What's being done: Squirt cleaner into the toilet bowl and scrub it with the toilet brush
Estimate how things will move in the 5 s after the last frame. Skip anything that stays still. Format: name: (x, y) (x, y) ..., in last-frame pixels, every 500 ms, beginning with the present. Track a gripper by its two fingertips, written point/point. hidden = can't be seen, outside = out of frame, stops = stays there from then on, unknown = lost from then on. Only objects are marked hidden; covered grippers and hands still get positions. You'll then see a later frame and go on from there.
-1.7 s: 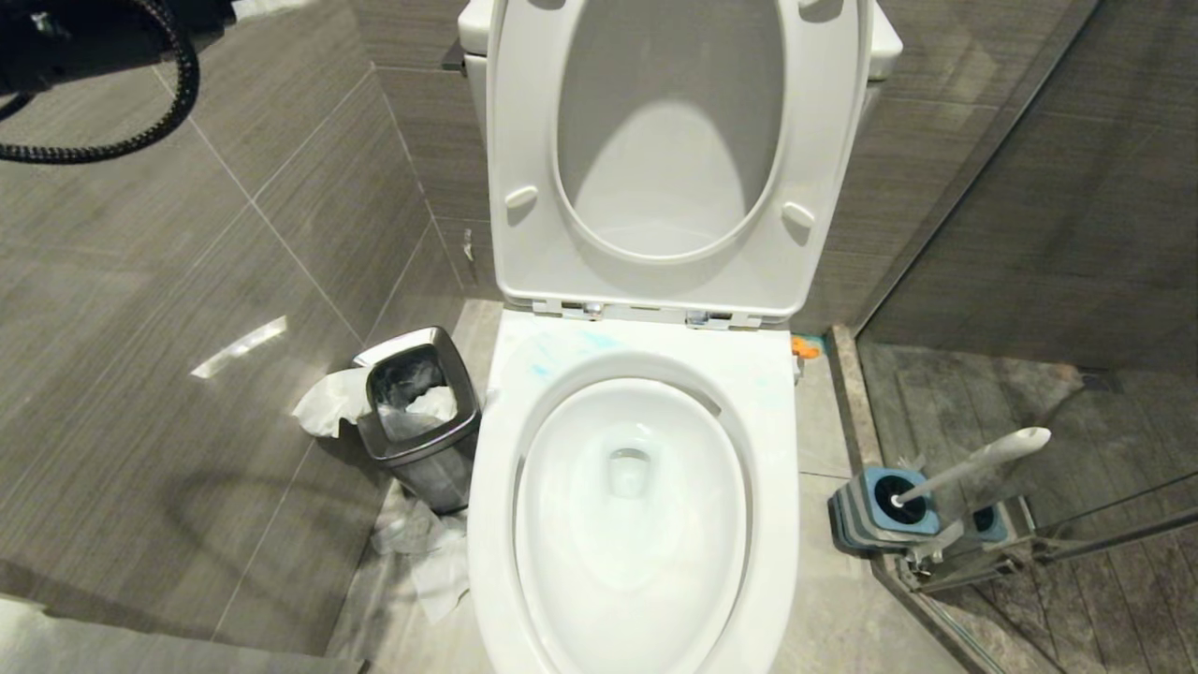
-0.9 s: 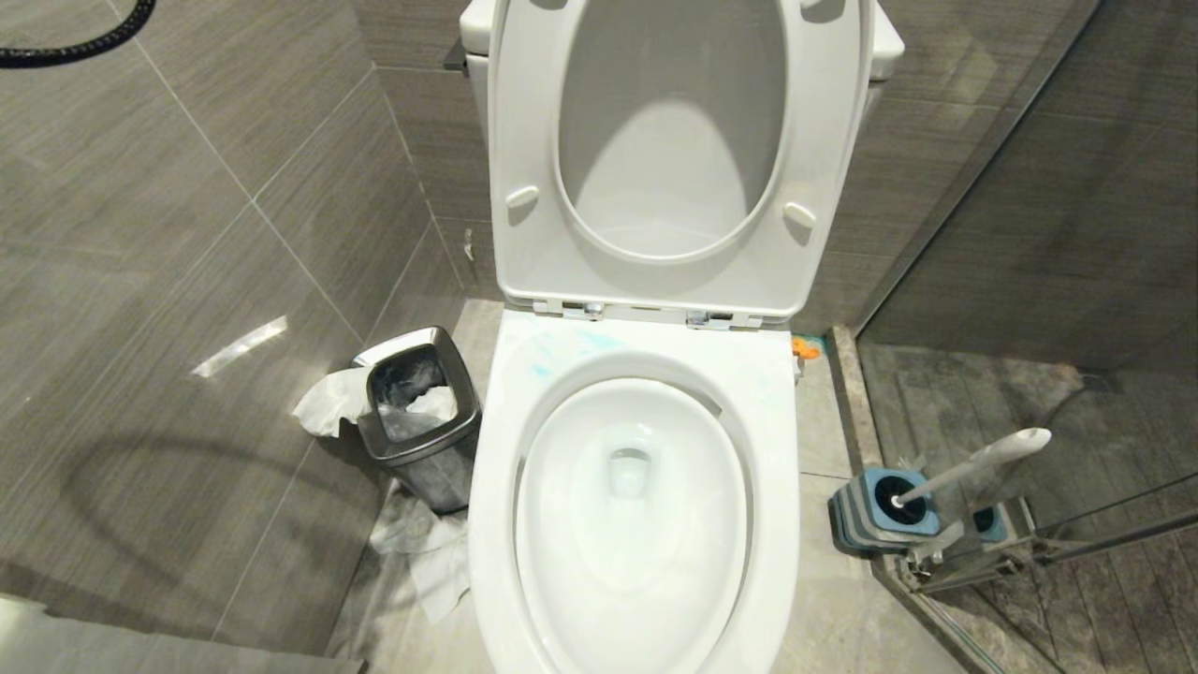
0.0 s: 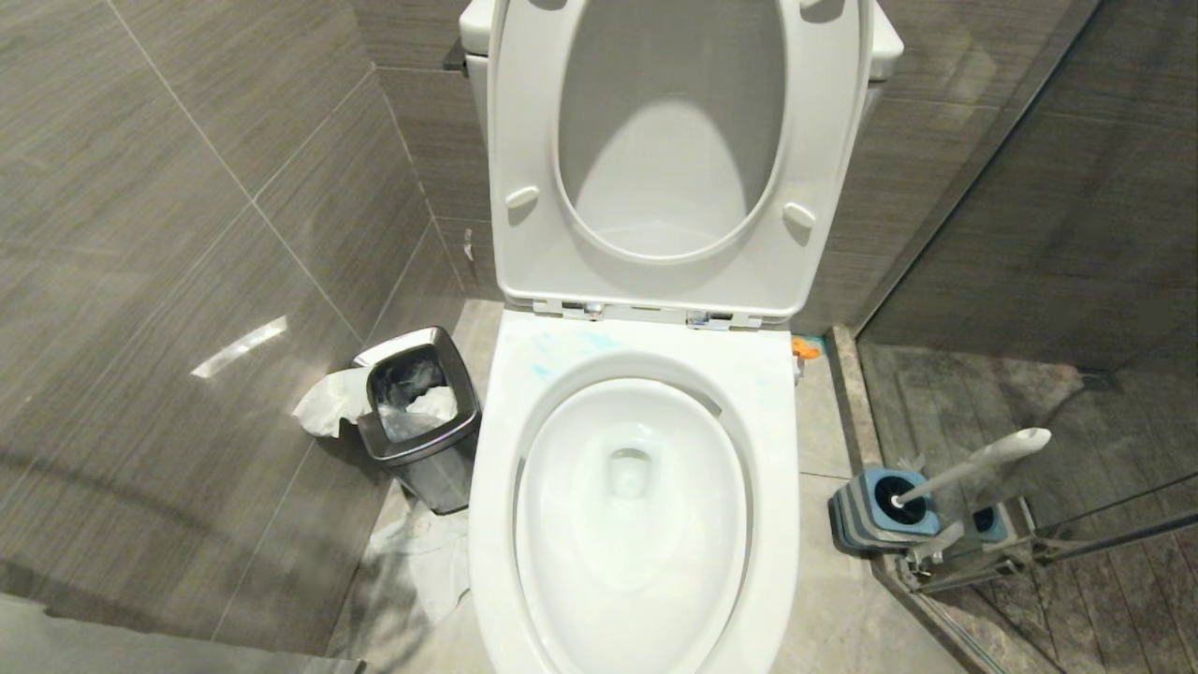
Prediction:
robot's right gripper: outside outside outside outside outside outside outside outside outside outside (1180, 554)/(1182, 554)

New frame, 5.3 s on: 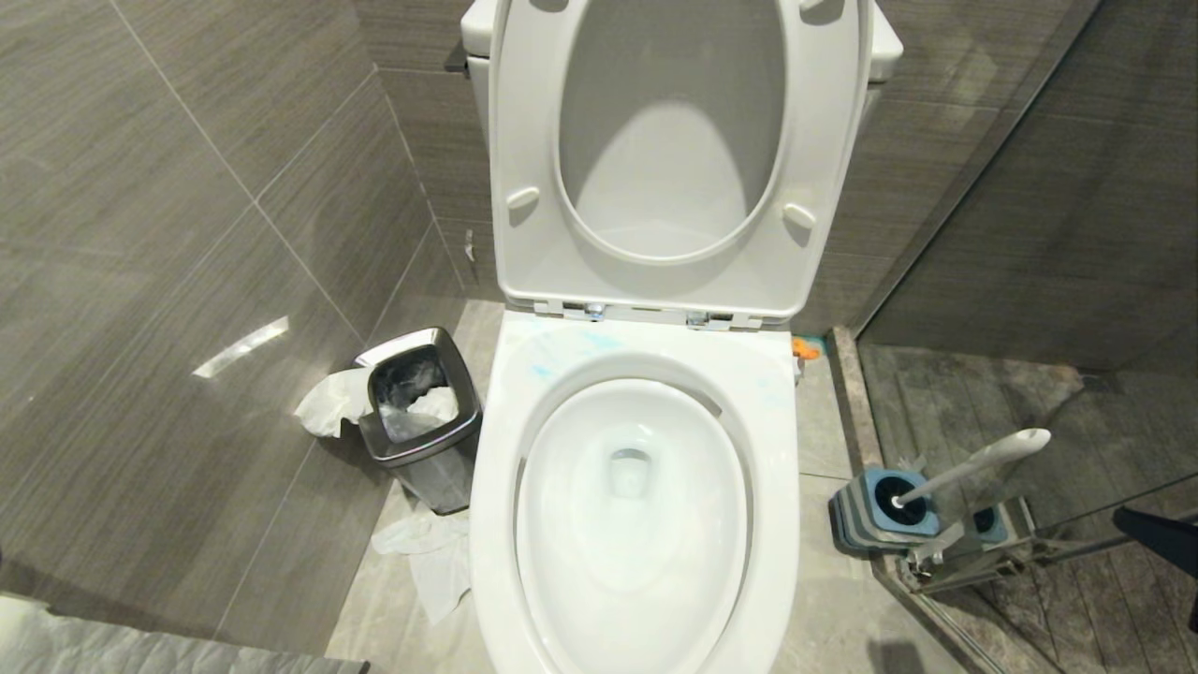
white cleaner bottle with orange cap: (784, 384) (785, 382) (797, 359) (815, 328) (842, 299) (865, 277) hidden hidden hidden hidden hidden
robot's right gripper: (1121, 517)/(1123, 517) (1098, 522)/(1100, 522) (1060, 517)/(1062, 517) (1034, 515)/(1035, 515) (995, 495)/(997, 495) (954, 425)/(956, 425) (925, 382)/(926, 382) (921, 362)/(922, 361) (932, 336)/(934, 336) (951, 368)/(952, 368) (932, 376)/(951, 374)

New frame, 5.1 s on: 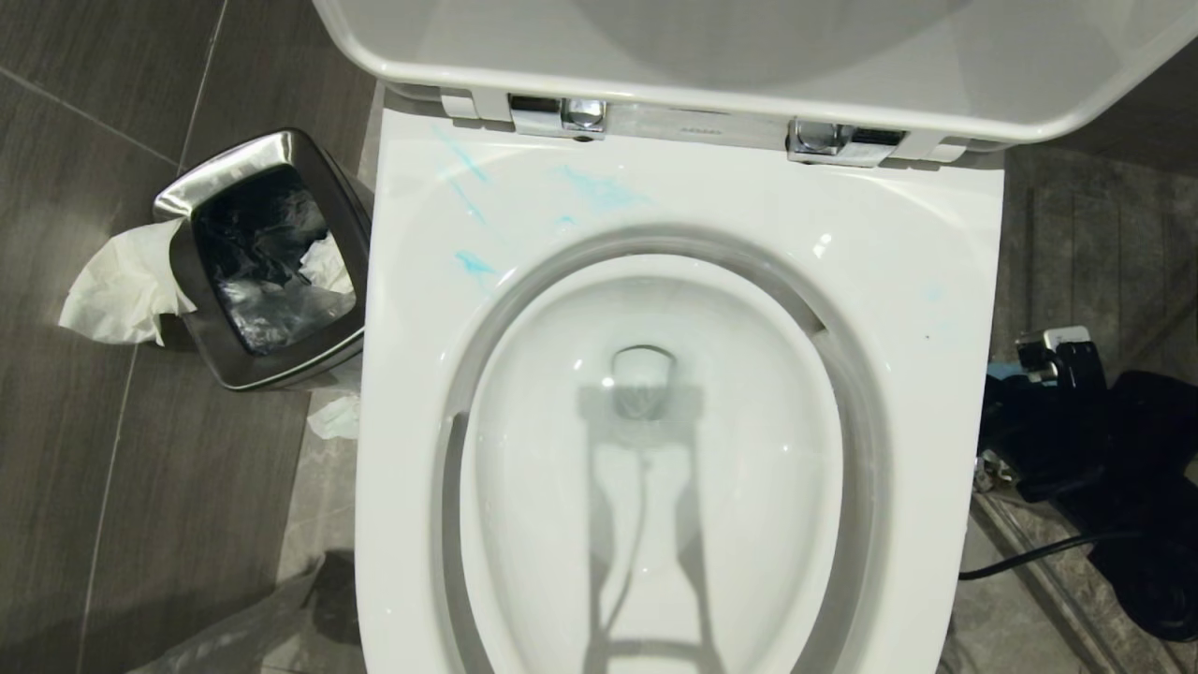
robot's right gripper: (927, 375)/(954, 373) (890, 335)/(947, 329) (868, 311)/(934, 301) (862, 270)/(933, 258) (839, 246)/(909, 231) (830, 226)/(903, 206) (825, 222)/(898, 201) (821, 217)/(894, 195) (820, 215)/(893, 192) (819, 212)/(892, 191) (834, 204)/(878, 192)

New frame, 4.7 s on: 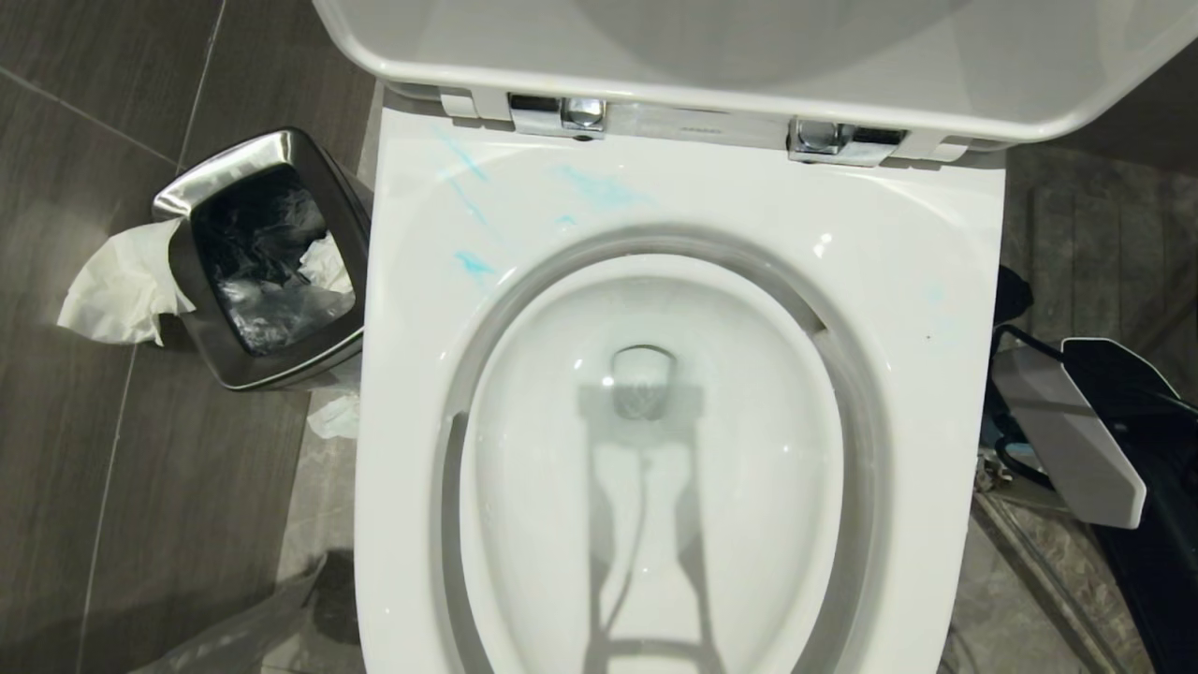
white cleaner bottle with orange cap: hidden hidden (928, 228) (964, 215) (1001, 209) (1047, 208) (1085, 216) (1123, 225) (1156, 234) (1171, 240) (1179, 249)
robot's right gripper: (823, 208)/(890, 188) (839, 203)/(875, 192) (872, 183)/(910, 177) (901, 160)/(941, 155) (956, 151)/(1001, 146) (1022, 190)/(1067, 193) (1086, 186)/(1140, 187) (1157, 167)/outside outside outside outside

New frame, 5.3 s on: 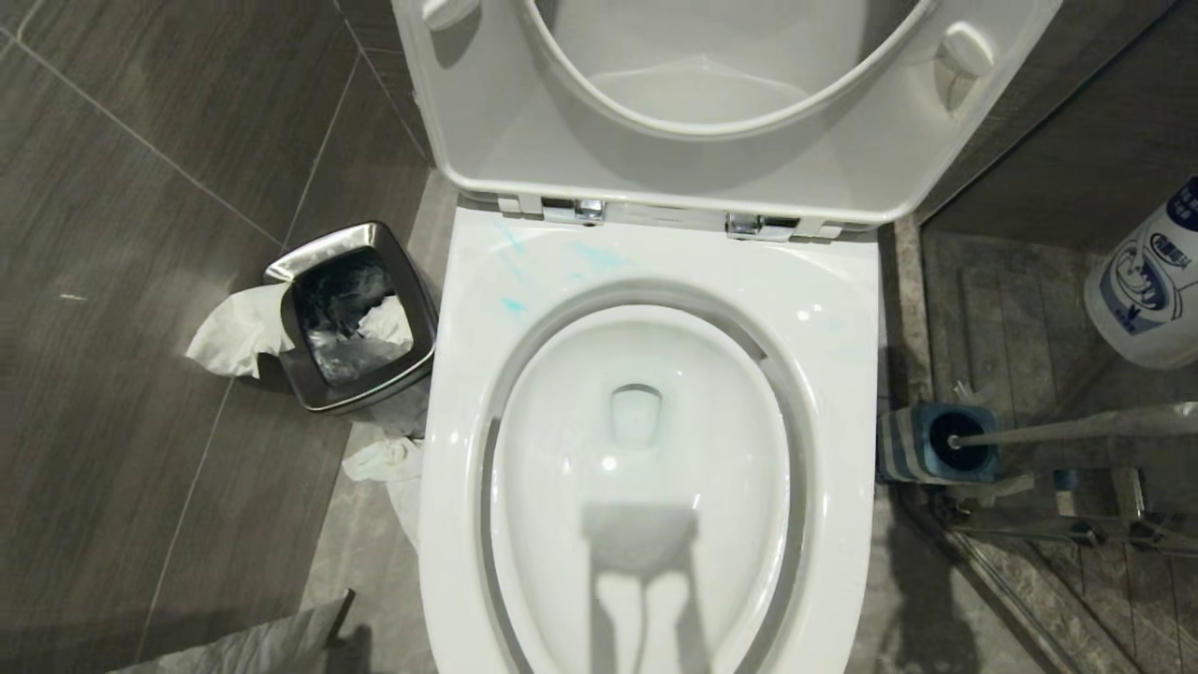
white cleaner bottle with orange cap: (1183, 257) (1187, 272) (1182, 297) (1169, 317) (1116, 293) (1044, 249) (978, 248) (913, 259) (888, 297) (876, 314) (866, 316)
robot's right gripper: outside outside outside outside (1127, 253)/outside (1008, 244)/(1089, 209) (871, 257)/(942, 215) (849, 273)/(915, 223) (854, 329)/(906, 269) (862, 333)/(904, 266) (868, 340)/(897, 274)

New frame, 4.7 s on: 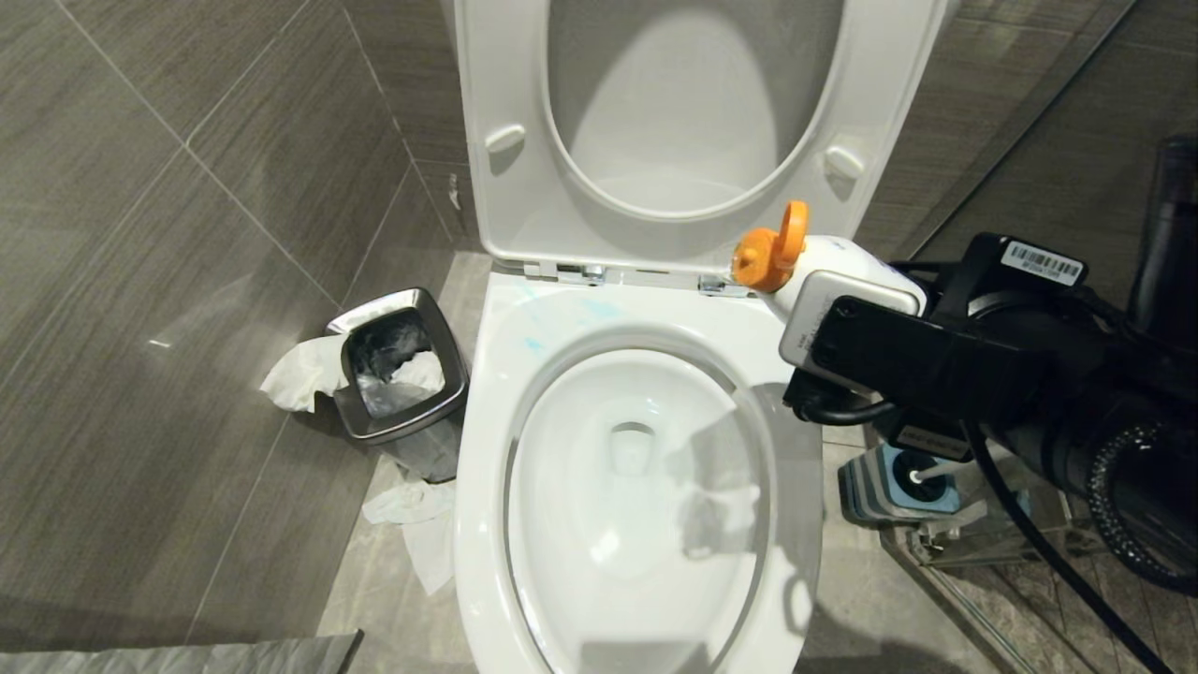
white cleaner bottle with orange cap: (869, 316) (865, 314) (856, 286) (824, 260) (824, 254) (817, 235) (782, 222) (733, 228) (771, 189) (816, 165) hidden
robot's right gripper: (861, 334)/(897, 267) (881, 336)/(911, 271) (898, 302)/(912, 232) (879, 270)/(877, 201) (900, 261)/(891, 190) (906, 231)/(886, 160) (869, 226)/(858, 151) (817, 236)/(809, 161) (829, 222)/(851, 143) (838, 237)/(898, 168) (839, 143)/(926, 72)

